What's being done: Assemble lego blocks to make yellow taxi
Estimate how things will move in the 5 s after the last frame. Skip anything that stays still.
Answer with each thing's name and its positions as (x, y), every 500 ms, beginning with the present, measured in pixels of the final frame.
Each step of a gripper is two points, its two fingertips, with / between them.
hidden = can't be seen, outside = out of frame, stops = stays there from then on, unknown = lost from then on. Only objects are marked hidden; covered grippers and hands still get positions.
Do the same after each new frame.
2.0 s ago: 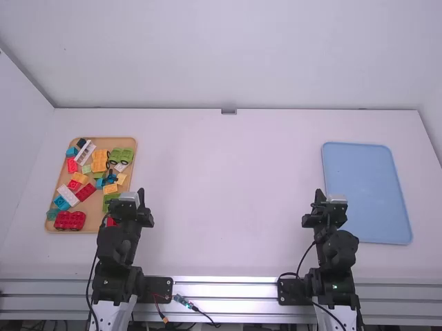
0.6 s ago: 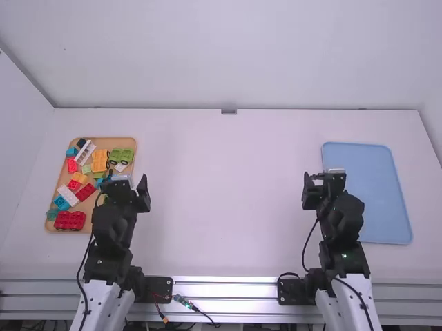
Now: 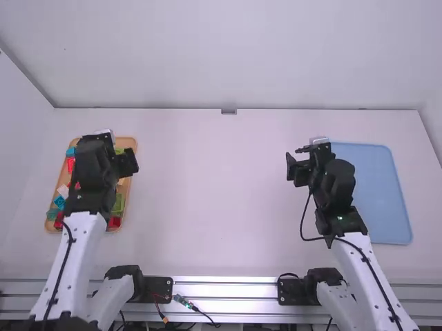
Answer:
robot's left gripper: (103, 156)/(130, 151) (71, 142)/(101, 135) (73, 152)/(99, 149) (85, 159)/(108, 156) (88, 162)/(109, 160) (90, 165)/(110, 162) (91, 163)/(111, 161) (90, 162)/(110, 159) (93, 167)/(112, 162) (95, 168)/(112, 163) (95, 164)/(109, 160)
robot's right gripper: (288, 153)/(314, 148) (285, 145)/(315, 139) stops

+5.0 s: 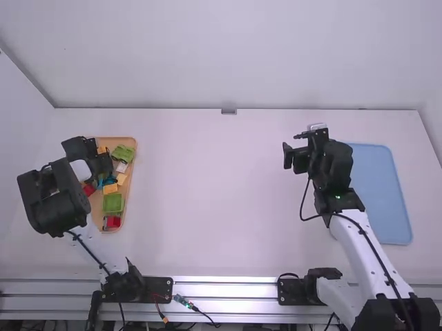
yellow wheeled car base: (99, 157) (97, 143) (192, 177) (228, 203) (227, 210) stops
robot's left gripper: (95, 164)/(109, 160) (91, 152)/(107, 148) (181, 174)/(189, 187) (222, 196)/(222, 211) (223, 203)/(222, 218) (216, 191)/(217, 218) (145, 138)/(170, 151) (103, 172)/(127, 158) (104, 165)/(129, 163) (110, 167)/(128, 173) (115, 174)/(129, 179)
robot's right gripper: (284, 143)/(315, 137) (284, 143)/(315, 137) (277, 147)/(308, 140) (288, 152)/(320, 145) (289, 155)/(320, 146) (281, 154)/(311, 144) (281, 153)/(310, 142) (274, 153)/(304, 140) (273, 152)/(302, 138) (274, 148)/(304, 133) (274, 147)/(304, 132)

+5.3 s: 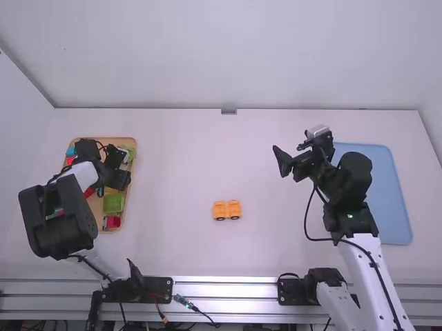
small yellow brick: hidden hidden hidden hidden hidden hidden hidden hidden (245, 201) (249, 203) (253, 206)
robot's left gripper: (113, 175)/(130, 180) (111, 173)/(129, 178) (115, 175)/(127, 179) (116, 176)/(126, 180) (115, 176)/(126, 180) (118, 175)/(123, 176) (117, 159)/(123, 160) (173, 158)/(177, 162) (237, 189)/(238, 195) (257, 208)/(257, 214) (260, 205)/(260, 211)
robot's right gripper: (274, 146)/(304, 132) (274, 146)/(304, 132) (274, 146)/(304, 132) (272, 146)/(302, 131) (272, 146)/(302, 131) (272, 146)/(302, 131) (272, 148)/(302, 133) (280, 150)/(309, 140) (305, 165)/(338, 160) (316, 173)/(351, 170) (307, 171)/(341, 165)

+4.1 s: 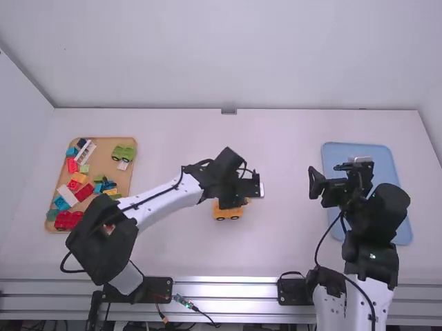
small yellow brick: (245, 201) (250, 204) (254, 207) (259, 210) stops
robot's left gripper: (244, 193)/(244, 200) (258, 206)/(258, 212) (259, 206)/(260, 212) (262, 203)/(262, 209) (259, 206)/(259, 213) (254, 197)/(257, 223) (257, 182)/(257, 211) (212, 173)/(219, 202) (214, 187)/(218, 217) (217, 189)/(222, 217) (218, 192)/(222, 219)
robot's right gripper: (310, 167)/(345, 163) (312, 173)/(348, 169) (307, 171)/(341, 165) (306, 171)/(340, 164) (306, 171)/(339, 164) (306, 171)/(340, 164) (306, 170)/(340, 163) (278, 180)/(304, 158) (250, 211)/(258, 184) (250, 217)/(260, 191) (252, 219)/(262, 198)

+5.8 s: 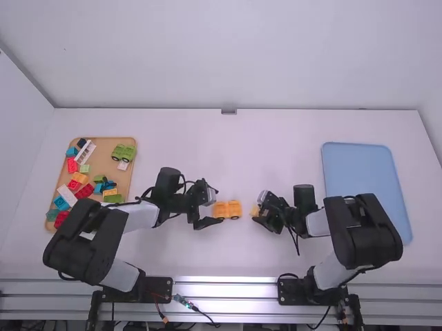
small yellow brick: (257, 212) (257, 211) (258, 210) (256, 206) (254, 208) (250, 207) (238, 208) (234, 209) stops
robot's left gripper: (218, 193)/(222, 220) (218, 193)/(222, 220) (218, 193)/(222, 220) (219, 197)/(222, 224) (226, 196)/(228, 221) (228, 203)/(228, 217) stops
robot's right gripper: (253, 217)/(259, 205) (256, 214)/(259, 207) (256, 213)/(259, 207) (255, 210)/(258, 204) (253, 212)/(255, 205) (249, 212)/(251, 205) (240, 213)/(241, 206) (235, 210)/(235, 202) (234, 215)/(234, 207) (234, 219)/(235, 203) (236, 204)/(236, 204)

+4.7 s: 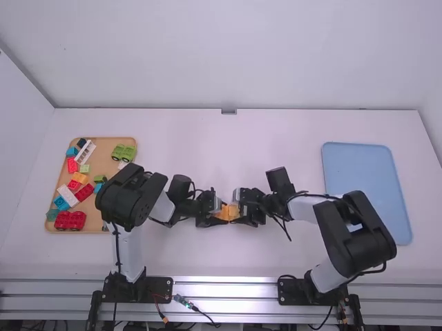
robot's left gripper: (227, 206)/(227, 221) (227, 206)/(227, 220) (227, 206)/(227, 220) (226, 206)/(227, 220) (227, 206)/(227, 220) (227, 206)/(228, 221) (228, 200)/(230, 214) (228, 200)/(229, 214) (225, 193)/(228, 218) (210, 189)/(217, 215) (186, 175)/(202, 202)
robot's right gripper: (233, 220)/(234, 201) (236, 204)/(236, 204) (232, 210)/(232, 210) (229, 210)/(229, 210) (232, 211)/(232, 211) (232, 210)/(232, 210) (243, 193)/(256, 170) (250, 191)/(267, 170) (250, 192)/(266, 170) (250, 192)/(266, 170) (248, 185)/(265, 164)

